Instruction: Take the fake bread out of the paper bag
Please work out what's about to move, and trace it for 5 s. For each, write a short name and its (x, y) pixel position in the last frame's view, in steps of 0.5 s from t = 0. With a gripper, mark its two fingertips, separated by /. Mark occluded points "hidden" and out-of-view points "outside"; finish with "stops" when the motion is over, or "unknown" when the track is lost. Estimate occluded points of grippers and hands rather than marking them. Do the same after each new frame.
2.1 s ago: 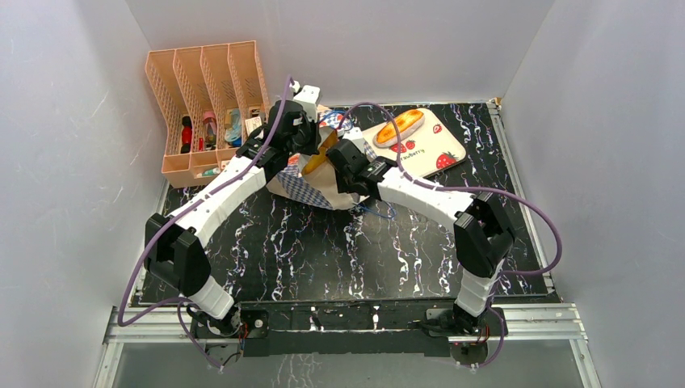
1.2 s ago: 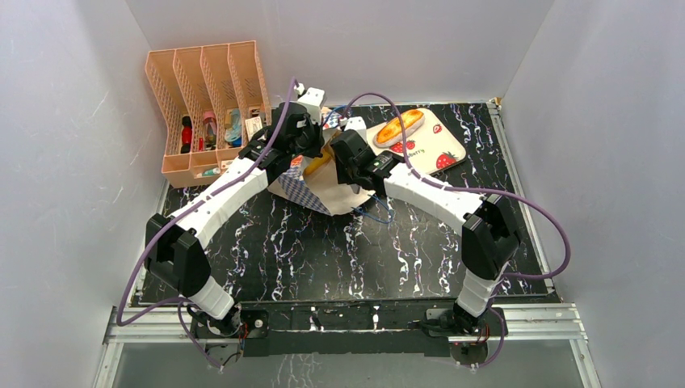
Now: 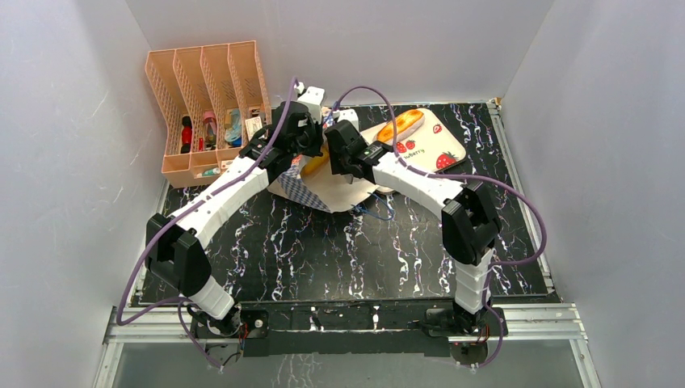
robot's right gripper: (337, 164)/(345, 162) (340, 169)/(349, 167) (335, 165)/(343, 164) (347, 165)/(355, 164) (346, 171)/(355, 170) (337, 167)/(347, 165) (333, 164)/(342, 162) (343, 171)/(352, 169) (347, 170)/(356, 169) (340, 177)/(349, 176) (333, 171)/(341, 170)

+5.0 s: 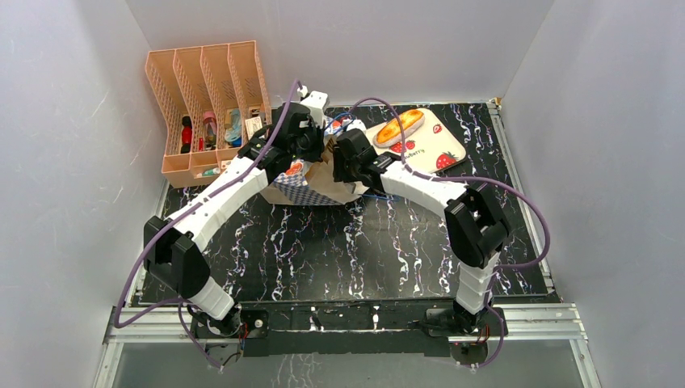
robot's right gripper: (336, 172)/(344, 171) (330, 171)/(338, 170) (331, 170)/(339, 170) (333, 172)/(341, 171) (339, 176)/(347, 176) (334, 176)/(342, 176) (332, 172)/(340, 172) (327, 169)/(335, 169) (327, 164)/(335, 164) (322, 167)/(331, 168) (320, 166)/(331, 166)

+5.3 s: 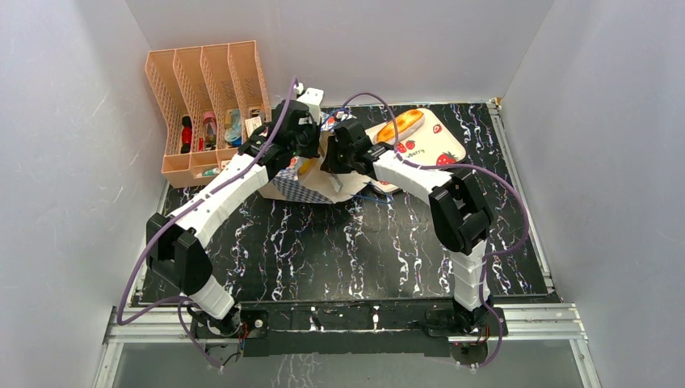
checkered paper bag: (315, 163) (319, 166) (322, 168) (324, 167) (325, 170) (325, 175) (323, 179) stops
metal tongs: (326, 166) (339, 163) (350, 163) (360, 183) (382, 182) (400, 164) (439, 145) (435, 150) (431, 155) (433, 159) (438, 161)
orange bagel bread: hidden hidden (337, 141) (345, 153) (371, 149) (402, 133) (445, 122) (436, 130) (437, 139) (439, 142) (439, 144)
tan bread slice: (308, 164) (316, 165) (321, 166) (320, 166) (319, 169) (310, 173) (311, 177) stops
robot's left gripper: (319, 144)/(319, 144) (323, 145)/(323, 145) (326, 143)/(326, 143) (327, 141)/(327, 141) (326, 151)/(326, 151) (320, 158)/(320, 158) (320, 163)/(320, 163) stops
robot's right gripper: (326, 167)/(328, 167) (339, 169)/(343, 169) (351, 169)/(356, 169) (366, 199)/(372, 199) (386, 192)/(391, 193) (400, 167)/(405, 170) (430, 152)/(433, 156) (428, 155)/(430, 159) (428, 164)/(432, 171) (432, 165)/(437, 172) (438, 170)/(442, 178)

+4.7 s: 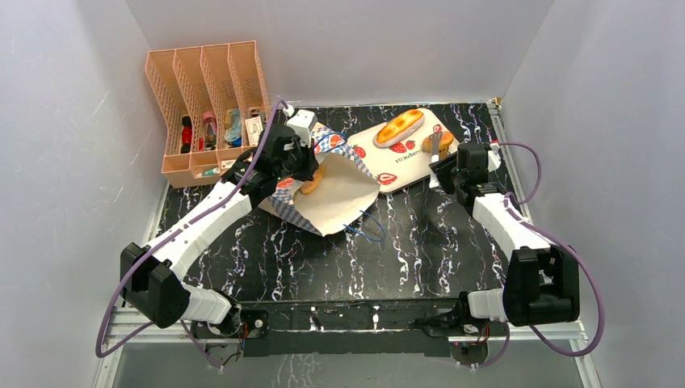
metal tongs: (435, 160) (440, 162) (445, 162) (445, 155) (415, 163) (395, 182) (382, 200) (358, 211) (343, 208) (337, 205) (333, 200)
robot's right gripper: (432, 165)/(437, 172) (437, 170)/(442, 178) (442, 167)/(447, 175) (441, 160)/(446, 167) (407, 175)/(413, 178) (397, 201)/(403, 203) (382, 216)/(388, 217) (357, 221)/(363, 222) (345, 214)/(352, 217) (340, 213)/(347, 215) (331, 202)/(338, 205)

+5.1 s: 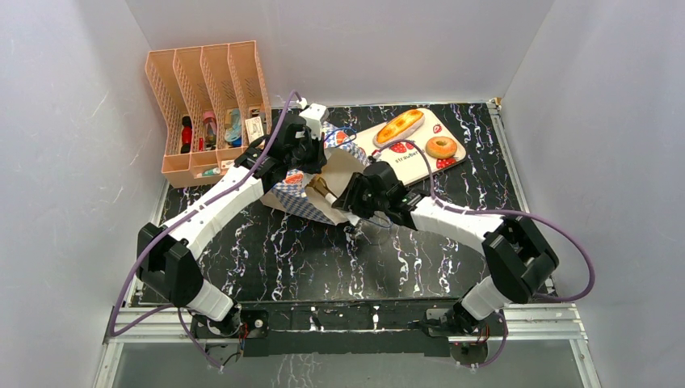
metal tongs: (333, 199) (328, 194) (334, 190) (337, 189) (334, 193) (326, 190) (326, 189) (337, 190) (352, 192) (376, 198) (391, 187)
tan bread slice: (316, 177) (314, 176) (316, 175) (319, 174) (320, 175) (319, 175) (316, 175) (321, 176) (336, 175) (365, 176) (386, 165)
robot's right gripper: (334, 205)/(341, 208) (325, 198)/(332, 201) (334, 195)/(341, 197) (343, 199)/(349, 201) (336, 203)/(345, 206) (325, 195)/(335, 198) (324, 193)/(325, 193) (331, 194)/(336, 196) (346, 197)/(352, 199) (374, 208)/(381, 210) (391, 206)/(398, 208)

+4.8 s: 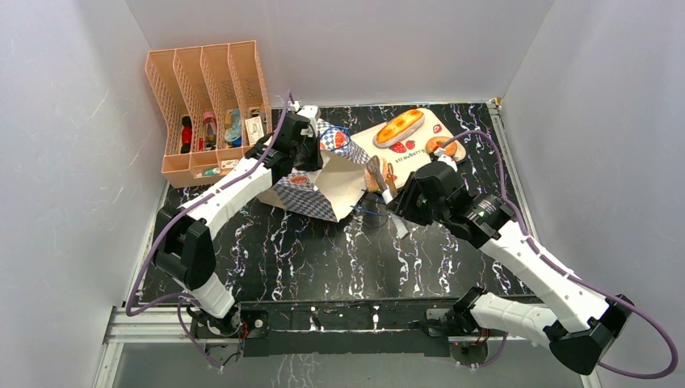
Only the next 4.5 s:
metal tongs: (386, 196) (399, 172) (414, 150) (417, 147) (419, 146) (420, 145) (422, 144) (424, 142) (429, 133) (433, 120)
tan bread slice: (378, 175) (398, 151) (415, 132) stops
robot's right gripper: (390, 207)/(396, 210) (395, 181)/(402, 185) (412, 152)/(418, 155) (414, 151)/(419, 154) (414, 150)/(421, 155) (414, 150)/(421, 155) (414, 149)/(422, 156) (418, 146)/(426, 153) (425, 132)/(433, 139) (423, 137)/(431, 143)

